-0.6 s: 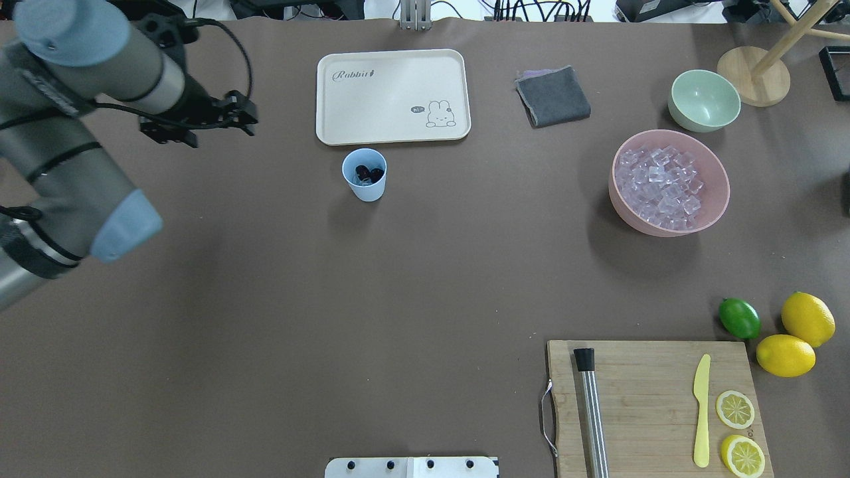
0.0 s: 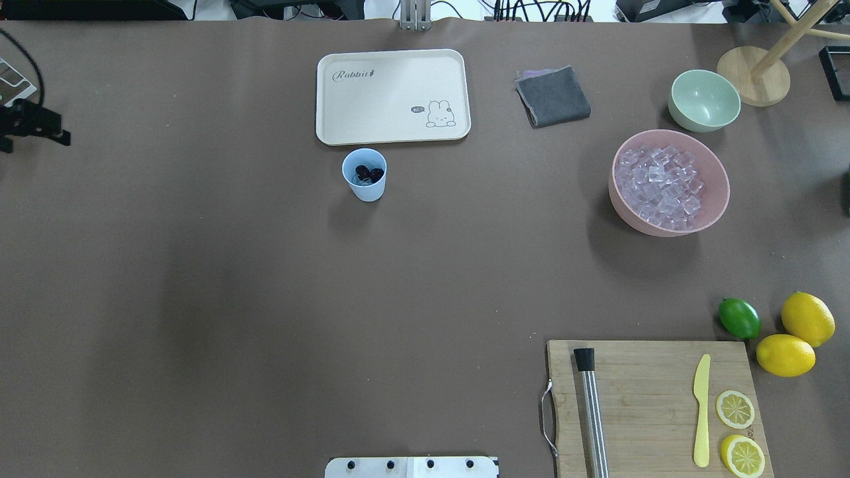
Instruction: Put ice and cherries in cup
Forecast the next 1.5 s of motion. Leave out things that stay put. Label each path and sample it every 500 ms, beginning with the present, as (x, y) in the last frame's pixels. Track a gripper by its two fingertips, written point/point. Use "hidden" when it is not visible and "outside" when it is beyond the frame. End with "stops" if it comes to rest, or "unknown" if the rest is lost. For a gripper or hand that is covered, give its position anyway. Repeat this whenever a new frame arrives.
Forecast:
robot's left gripper: (26, 157)/(77, 151) outside outside outside

